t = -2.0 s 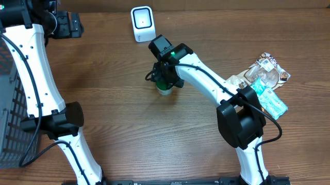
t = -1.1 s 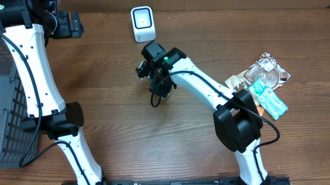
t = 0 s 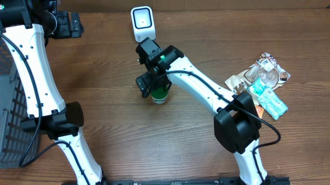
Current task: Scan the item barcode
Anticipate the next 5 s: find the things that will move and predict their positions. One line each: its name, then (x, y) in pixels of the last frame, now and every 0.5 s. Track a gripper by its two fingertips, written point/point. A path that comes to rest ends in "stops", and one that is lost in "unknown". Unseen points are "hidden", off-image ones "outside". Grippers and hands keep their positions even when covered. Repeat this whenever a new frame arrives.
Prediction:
white jar with green lid: (159, 94) (163, 93) (165, 94) (166, 93) (162, 87) (152, 70) (160, 53) (152, 33) hidden (139, 6) (137, 4)
robot's right gripper: (145, 91)/(166, 80) (155, 90)/(170, 84) (159, 94)/(175, 88) (161, 94)/(174, 89) (156, 87)/(169, 81) (155, 64)/(163, 64) (167, 47)/(173, 52) (155, 41)/(166, 40) (139, 10)/(150, 0) (140, 17)/(145, 4) (140, 14)/(144, 2)

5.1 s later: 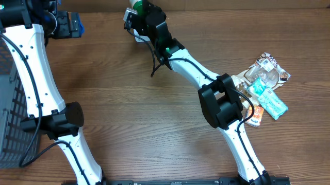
white jar with green lid: (137, 4) (130, 22) (142, 55) (195, 71) (223, 62) (232, 63) (241, 63) stops
robot's right gripper: (140, 14)/(144, 2) (136, 26)/(142, 13) (136, 82)/(142, 71) (193, 73)/(205, 67) (234, 53)/(248, 56) (236, 60)/(249, 64) (232, 60)/(255, 67) (244, 42)/(273, 51) (237, 55)/(267, 63) (236, 58)/(266, 65) (245, 51)/(280, 49)

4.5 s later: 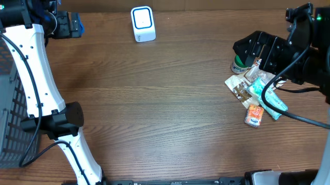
robot's left gripper: (48, 33)/(79, 30) (48, 34)/(79, 30) (48, 33)/(79, 30) (48, 33)/(79, 30) (48, 33)/(79, 30) (48, 33)/(79, 30) (48, 33)/(79, 30) (50, 35)/(81, 32) (51, 63)/(91, 66) (56, 49)/(97, 55) (88, 83)/(120, 92)
robot's right gripper: (236, 58)/(266, 65) (245, 51)/(280, 49) (237, 88)/(268, 82) (228, 104)/(254, 98) (225, 109)/(250, 103) stops

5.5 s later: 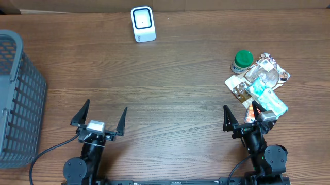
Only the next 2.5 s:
robot's left gripper: (90, 100)/(121, 107) (96, 105)/(124, 111) stops

